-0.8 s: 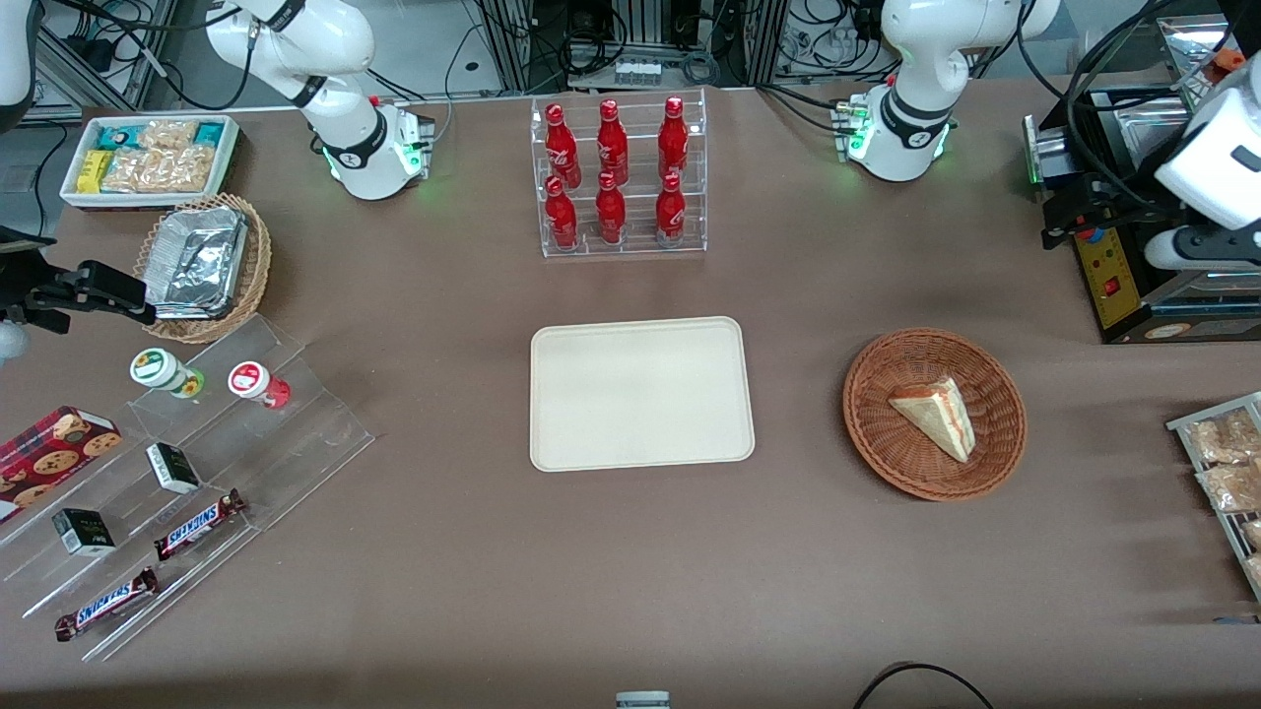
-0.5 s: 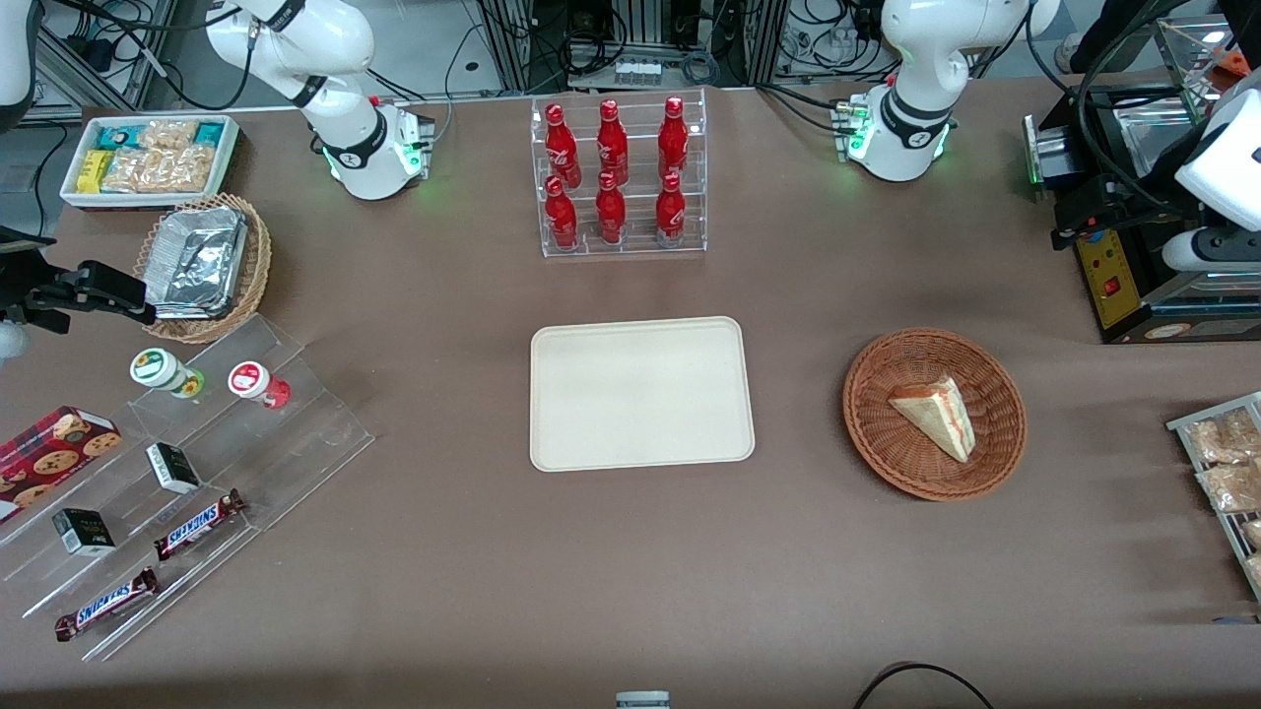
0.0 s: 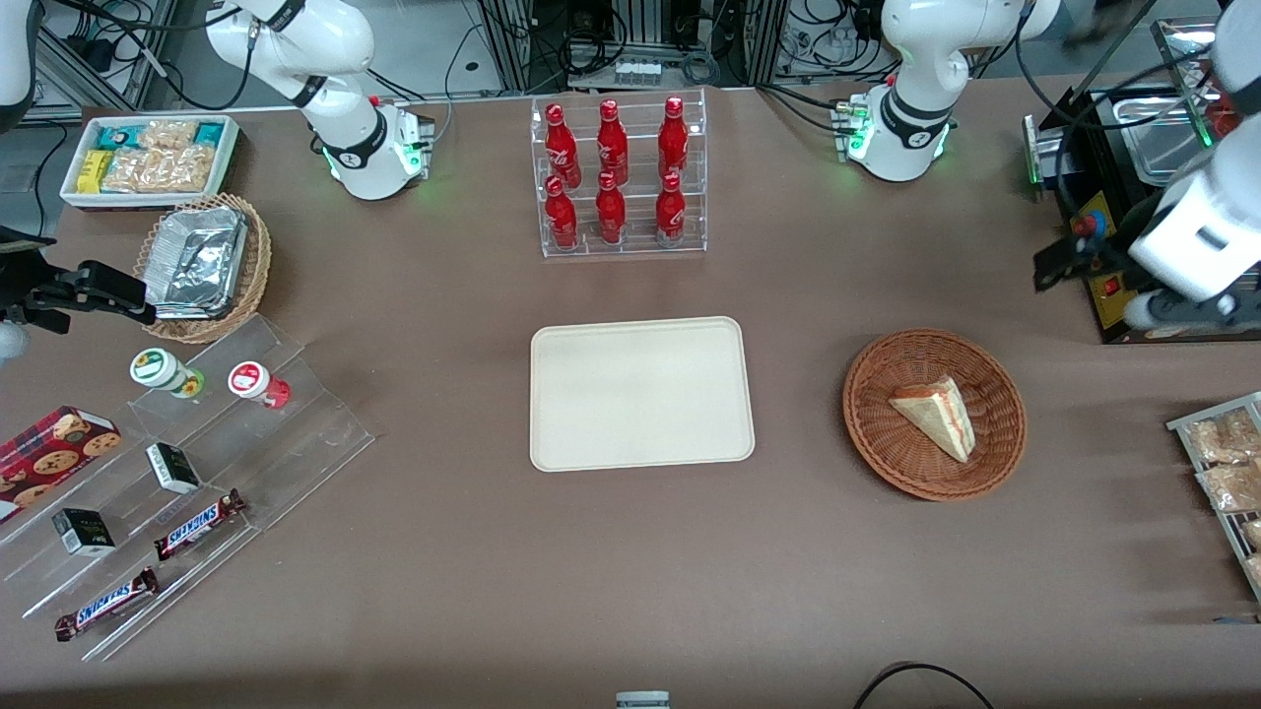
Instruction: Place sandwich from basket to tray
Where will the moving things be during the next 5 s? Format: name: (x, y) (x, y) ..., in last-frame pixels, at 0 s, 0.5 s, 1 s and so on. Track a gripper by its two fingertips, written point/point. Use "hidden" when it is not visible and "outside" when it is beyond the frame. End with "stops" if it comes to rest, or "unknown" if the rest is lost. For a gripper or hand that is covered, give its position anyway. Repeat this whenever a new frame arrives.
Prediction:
triangular sandwich: (938, 416) (938, 416) (938, 416) (938, 416) (938, 416) (938, 416) (931, 402) (848, 387) (726, 386) (671, 391) (654, 394)
gripper: (1040, 283)/(1121, 281) (1006, 349)/(1072, 334) (968, 394)/(1015, 365) (935, 408)/(977, 379) (925, 413)/(966, 384) (931, 409)/(947, 397) (944, 398)/(952, 394) (859, 352)/(869, 349) (706, 344)/(716, 342) (643, 359)/(652, 359) (632, 371)/(640, 371)

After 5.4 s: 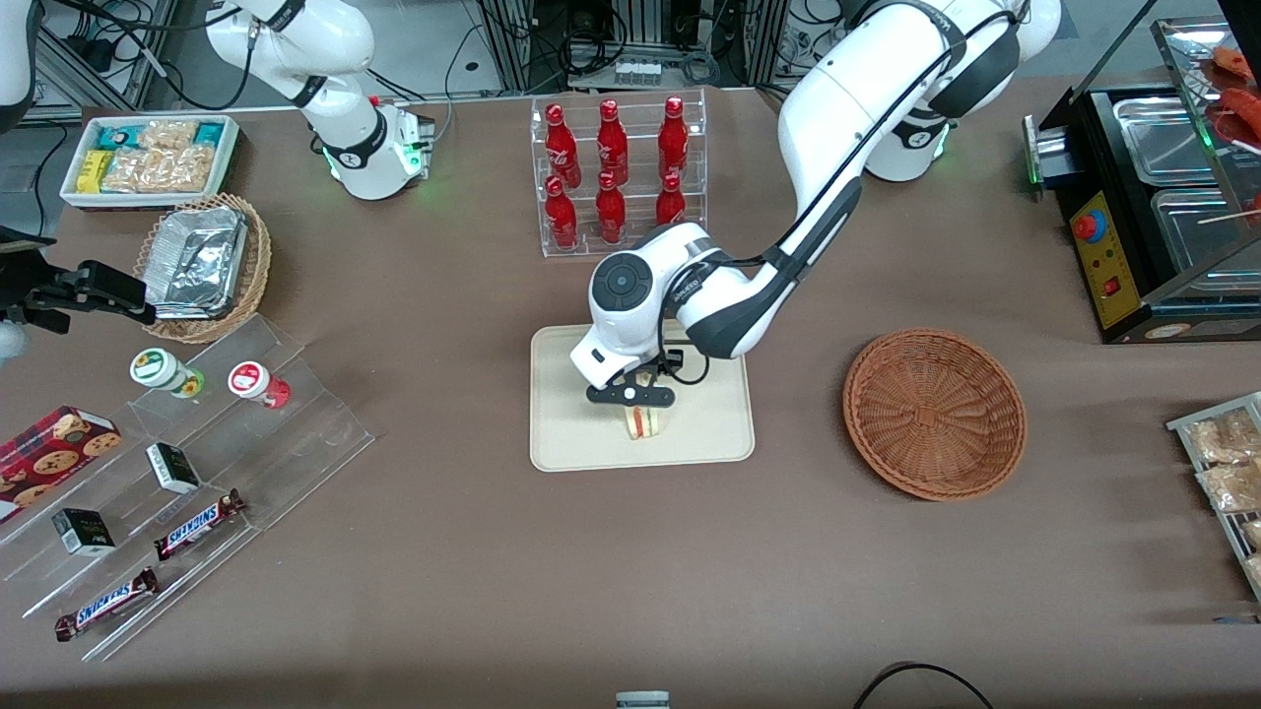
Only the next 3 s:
gripper: (629, 375)/(653, 376) (618, 369)/(675, 364) (719, 338)/(785, 315) (803, 298)/(876, 276) (916, 271)/(997, 258) (1027, 254)/(1111, 253) (1061, 236)/(1148, 238)

